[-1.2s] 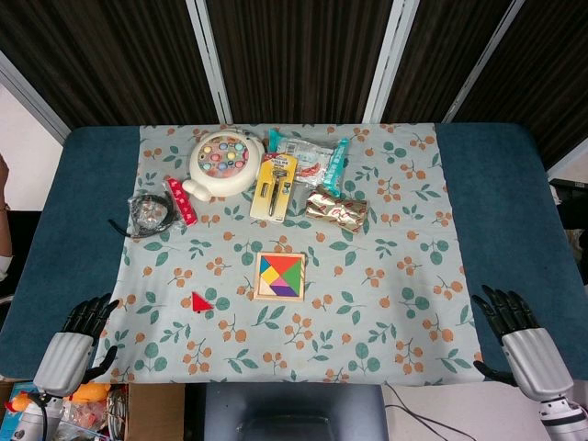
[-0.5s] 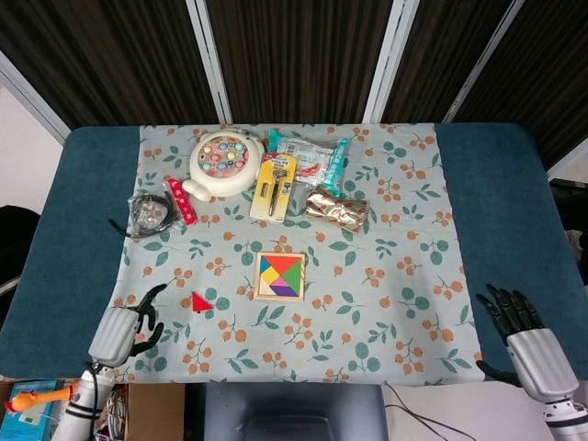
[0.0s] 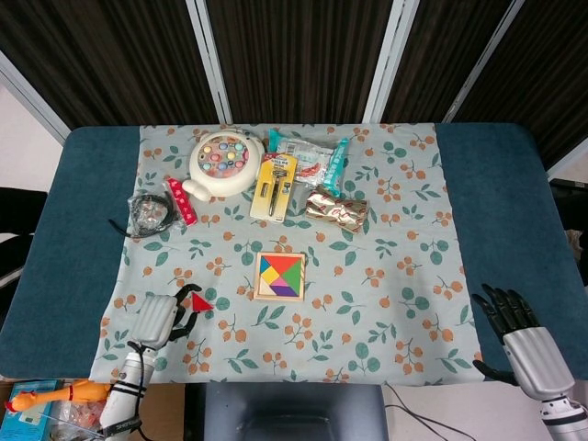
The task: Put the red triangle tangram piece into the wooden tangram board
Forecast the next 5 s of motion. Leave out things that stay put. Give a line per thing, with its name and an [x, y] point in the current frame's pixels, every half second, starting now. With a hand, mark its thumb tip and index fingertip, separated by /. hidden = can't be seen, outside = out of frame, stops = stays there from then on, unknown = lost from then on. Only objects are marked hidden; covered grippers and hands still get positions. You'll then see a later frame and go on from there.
red triangle tangram piece: [200, 303] [200, 303] [201, 304] [200, 304] [199, 302] [209, 295] [236, 289] [254, 287] [261, 287] [267, 290] [267, 290]
left robot hand: [196, 312]/[200, 289] [209, 310]/[213, 289] [205, 311]/[208, 293] [202, 310]/[205, 294] [201, 309]/[202, 294] [211, 302]/[213, 288] [237, 295]/[239, 282] [254, 293]/[257, 279] [260, 293]/[263, 279] [264, 295]/[268, 281] [265, 296]/[269, 281]
right robot hand: [473, 362]/[472, 295] [475, 363]/[475, 296] [475, 363]/[474, 296] [475, 364]/[475, 296] [475, 364]/[475, 296] [475, 364]/[475, 297] [475, 368]/[474, 300] [476, 372]/[473, 304] [479, 373]/[477, 304] stops

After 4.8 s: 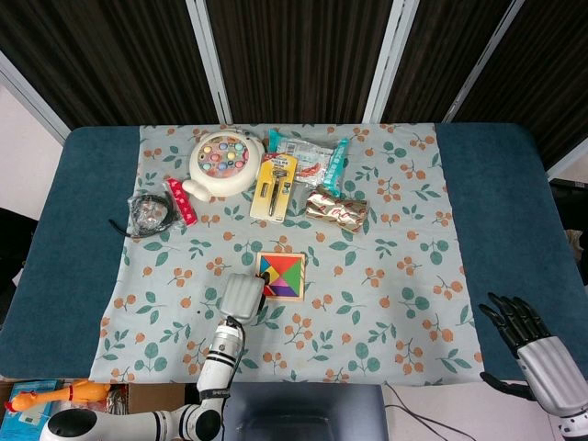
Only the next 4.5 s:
left robot hand: [265, 296]/[268, 281] [266, 296]/[269, 281] [266, 296]/[270, 281] [267, 295]/[272, 275] [253, 291]/[256, 267] [252, 294]/[255, 271] [252, 296]/[254, 274] [254, 298]/[258, 277] [254, 298]/[259, 275] [250, 300]/[256, 275]

